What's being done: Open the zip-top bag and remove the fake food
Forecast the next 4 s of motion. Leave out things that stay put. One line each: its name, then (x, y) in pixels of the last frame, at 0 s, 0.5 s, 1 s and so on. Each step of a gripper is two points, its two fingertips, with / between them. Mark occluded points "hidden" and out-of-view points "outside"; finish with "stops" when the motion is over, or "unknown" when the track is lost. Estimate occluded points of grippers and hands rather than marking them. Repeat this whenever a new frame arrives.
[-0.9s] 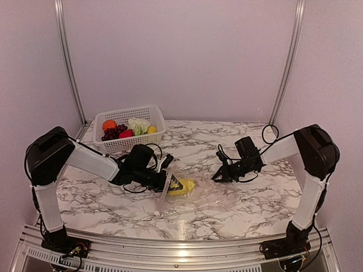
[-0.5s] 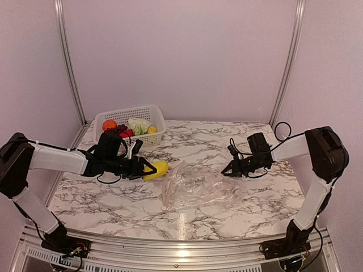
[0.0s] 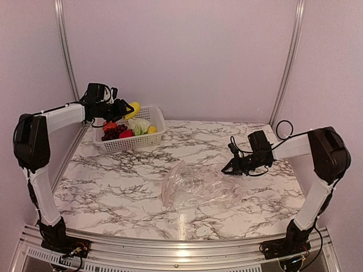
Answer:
yellow fake corn: (132, 110) (140, 127) (144, 132) (145, 133) (145, 133) hidden (145, 133) stops
clear zip-top bag: (201, 186) (201, 185) (201, 182) (196, 186) (197, 187) (204, 177) (213, 162) (216, 158) (217, 156)
robot's left gripper: (126, 115)/(133, 110) (133, 130)/(142, 125) (134, 130)/(145, 126) (167, 156)/(175, 157) (171, 168)/(172, 168) (169, 148)/(169, 148) (155, 127)/(169, 121) (121, 119)/(134, 108) (101, 119)/(117, 111)
robot's right gripper: (222, 172)/(222, 172) (222, 169)/(222, 169) (222, 163)/(222, 163) (215, 163)/(215, 163) (217, 161)/(217, 161) (236, 159)/(236, 159) (240, 150)/(241, 150) (237, 129)/(250, 131) (247, 112)/(261, 113)

